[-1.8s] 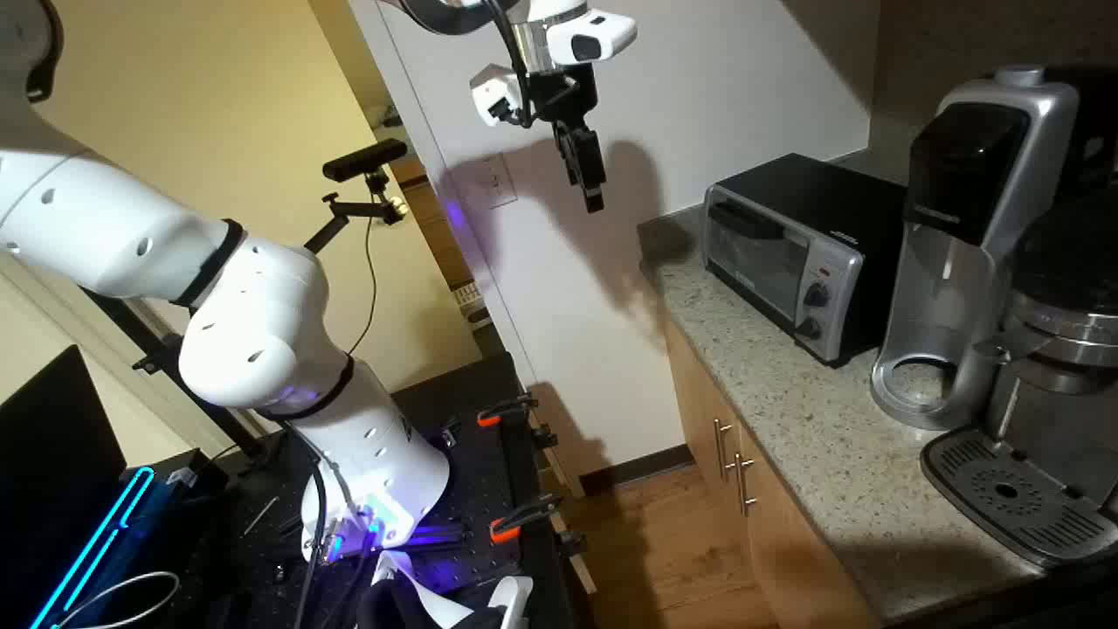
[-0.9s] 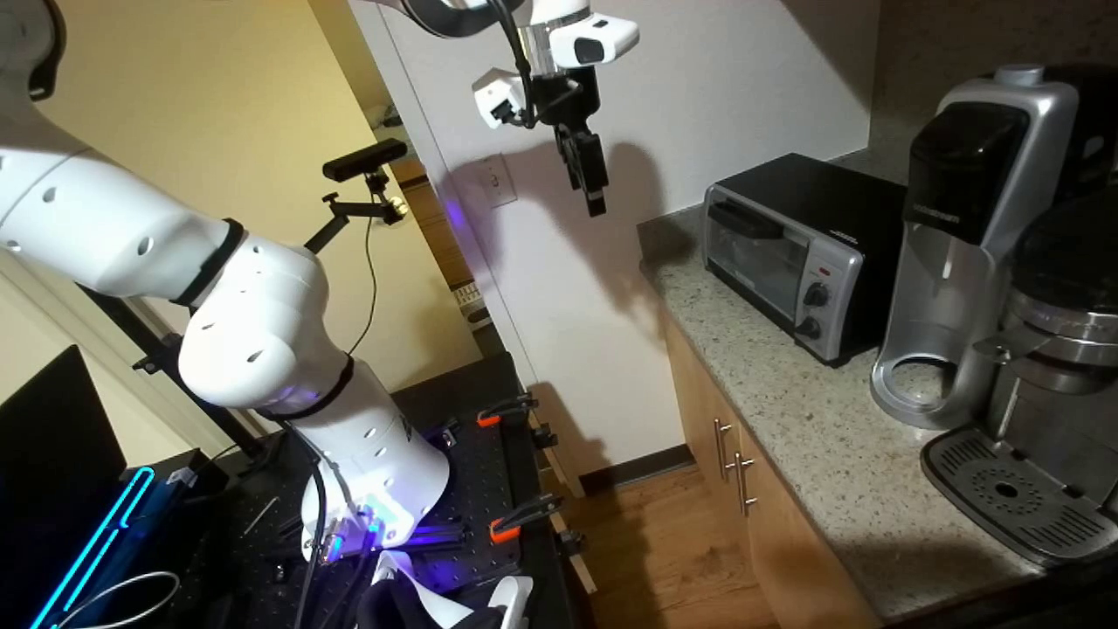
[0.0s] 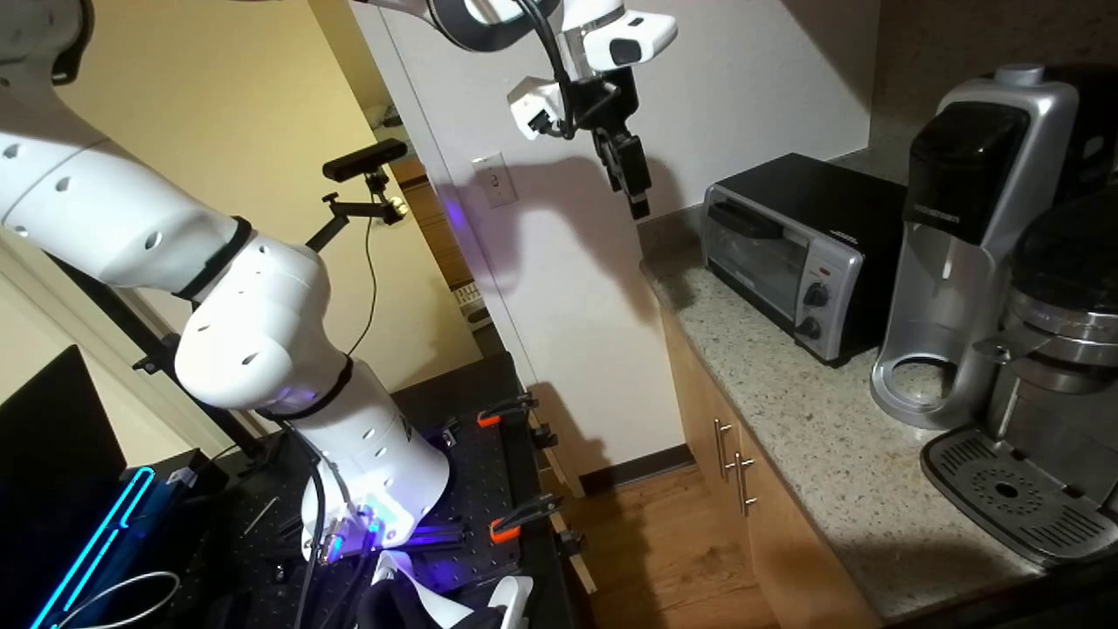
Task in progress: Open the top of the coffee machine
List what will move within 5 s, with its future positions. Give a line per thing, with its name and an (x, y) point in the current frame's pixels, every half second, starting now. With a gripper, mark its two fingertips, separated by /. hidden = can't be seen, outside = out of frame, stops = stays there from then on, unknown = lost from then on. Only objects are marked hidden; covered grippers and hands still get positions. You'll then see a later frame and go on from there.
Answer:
gripper: (642, 215)/(621, 190) (677, 196)/(656, 167) (727, 201)/(708, 161) (734, 204)/(715, 163) (767, 211)/(753, 165) (813, 231)/(819, 172) (860, 261)/(897, 188) (915, 294)/(977, 211) (945, 285)/(1010, 200) (959, 313)/(1024, 230) (965, 278)/(1018, 190)

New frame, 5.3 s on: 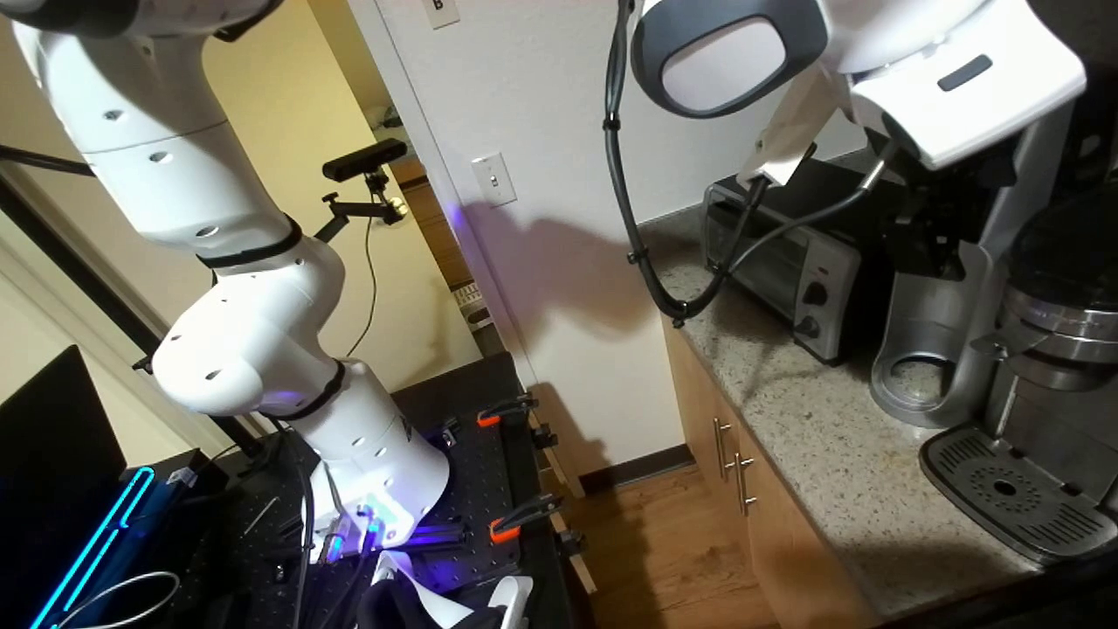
gripper: (955, 274)/(998, 188) (956, 275)/(1000, 189) (975, 282)/(1048, 191) (991, 317)/(1087, 228) (1014, 307)/(1103, 225) (1014, 317)/(1116, 224) (1006, 333)/(1102, 249) (1014, 325)/(1086, 261) (1013, 325)/(1087, 259) (1031, 314)/(1076, 275) (1049, 303)/(1059, 293)

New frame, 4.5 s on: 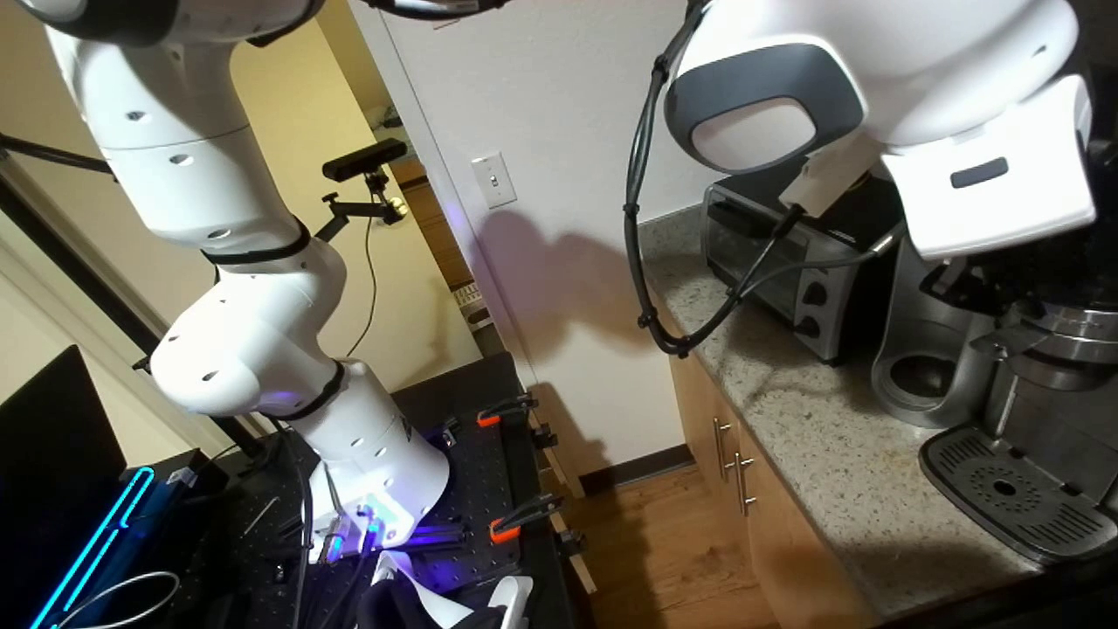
gripper: (1033, 313)/(1074, 277) (1050, 302)/(1059, 294) (1051, 307)/(1067, 293) (1064, 297)/(1072, 290) (1058, 301)/(1102, 262) (1032, 317)/outside (1023, 318)/(1105, 237) (1021, 318)/(1098, 239) (1033, 313)/(1088, 256) (1047, 305)/(1078, 273) (1064, 300)/(1076, 288)

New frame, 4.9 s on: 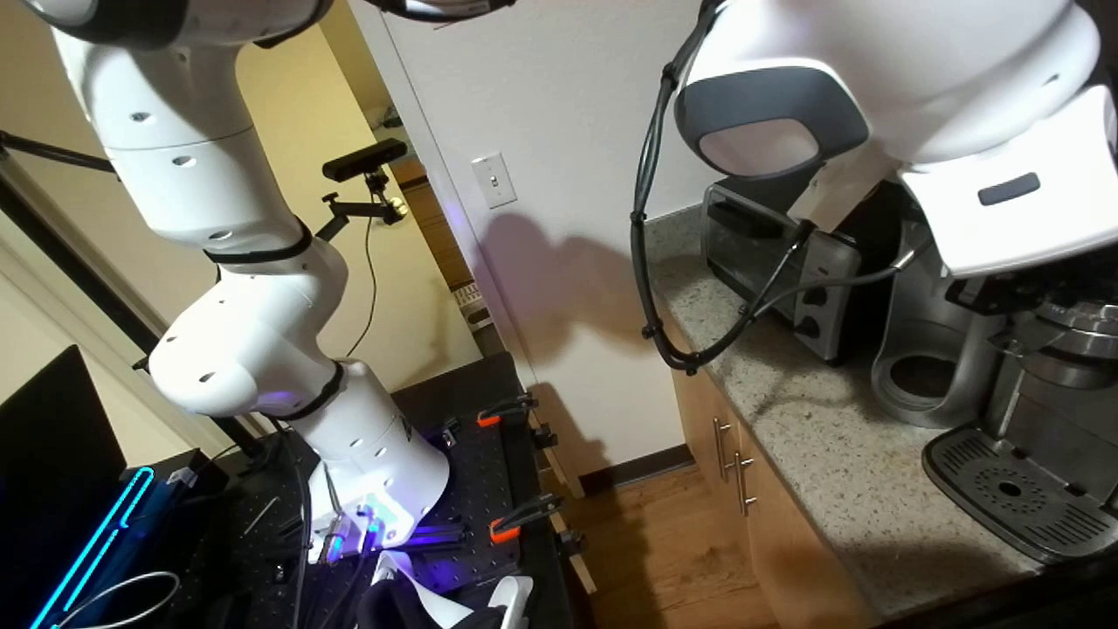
gripper: (1063, 300)/(1075, 288) (1066, 298)/(1076, 287) (1066, 296)/(1076, 285) (1076, 274)/(1077, 272) (1083, 232)/(1084, 231) (1068, 241)/(1096, 208) (1020, 293)/(1100, 205) (1011, 298)/(1087, 197) (1017, 312)/(1085, 210) (1027, 336)/(1089, 242) (1054, 315)/(1079, 278)

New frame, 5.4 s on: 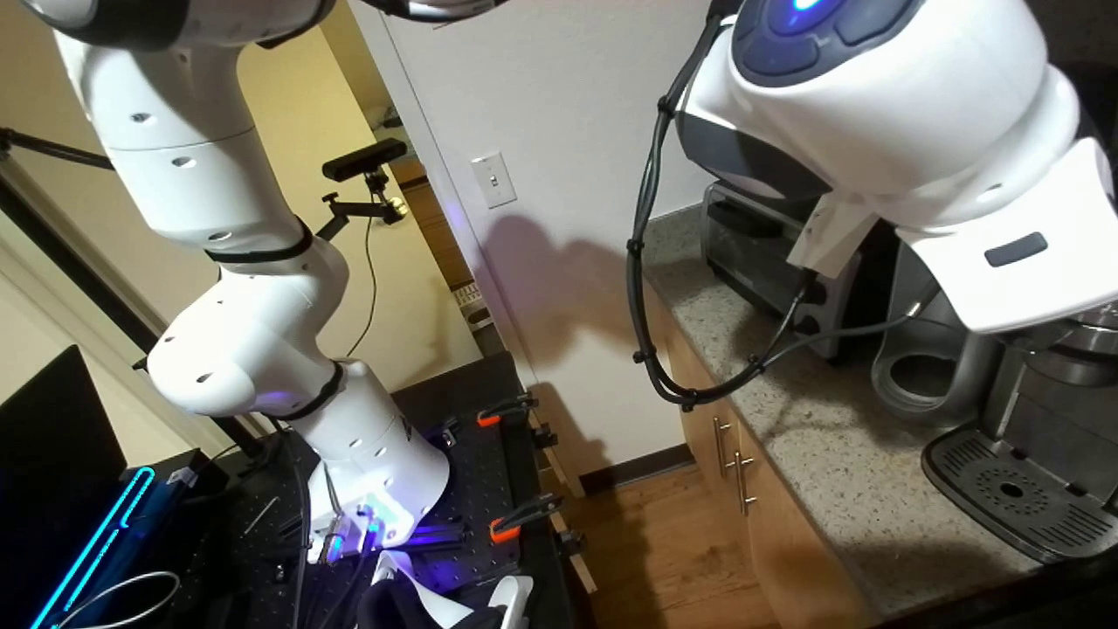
black and chrome coffee machine lid: (1092, 267) (1092, 262) (1091, 244) (1087, 229) (1081, 220) (1077, 208) (1077, 195) (1082, 186) stops
black and silver coffee machine: (1062, 393) (1062, 392) (1060, 389) (1056, 387) (1052, 386) (1045, 385) (1039, 382) stops
gripper: (1074, 300)/(1086, 282) (1078, 289)/(1089, 273) (1086, 259)/(1094, 247) (1093, 229)/(1099, 219) (1094, 217)/(1099, 208) (1089, 202)/(1094, 193) (1094, 182)/(1100, 172) (1101, 158)/(1114, 135) (1086, 172)/outside (1049, 146)/(1108, 25) (983, 179)/(1037, 69)

